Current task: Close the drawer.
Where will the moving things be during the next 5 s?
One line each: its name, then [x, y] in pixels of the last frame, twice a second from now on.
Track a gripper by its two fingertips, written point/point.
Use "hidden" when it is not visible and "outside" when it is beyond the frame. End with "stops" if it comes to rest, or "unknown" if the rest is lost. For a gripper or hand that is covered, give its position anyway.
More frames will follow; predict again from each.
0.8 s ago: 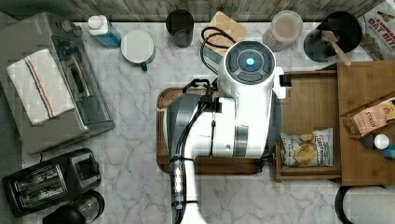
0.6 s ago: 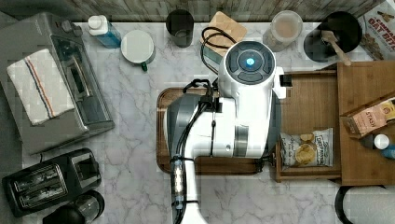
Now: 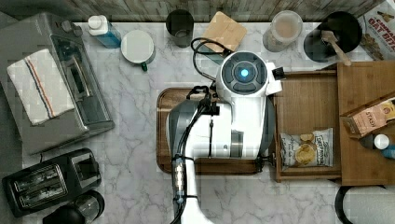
wooden drawer with black handle: [307, 126] [307, 126] [307, 126] [307, 126] [307, 126] [315, 126] [323, 126] [340, 125] [360, 124] [366, 124] [369, 124]
bag of potato chips: [307, 149] [307, 149] [307, 149] [307, 149] [307, 149] [314, 149] [322, 149] [338, 148] hidden hidden hidden
gripper: [236, 100]/[231, 98] [234, 110]/[229, 109] [234, 122]/[230, 122] [236, 119]/[231, 120] [241, 127]/[237, 127] [255, 128]/[250, 129] [267, 123]/[262, 124] [284, 122]/[280, 123] [307, 121]/[302, 121] [316, 118]/[311, 119] [316, 118]/[311, 119]

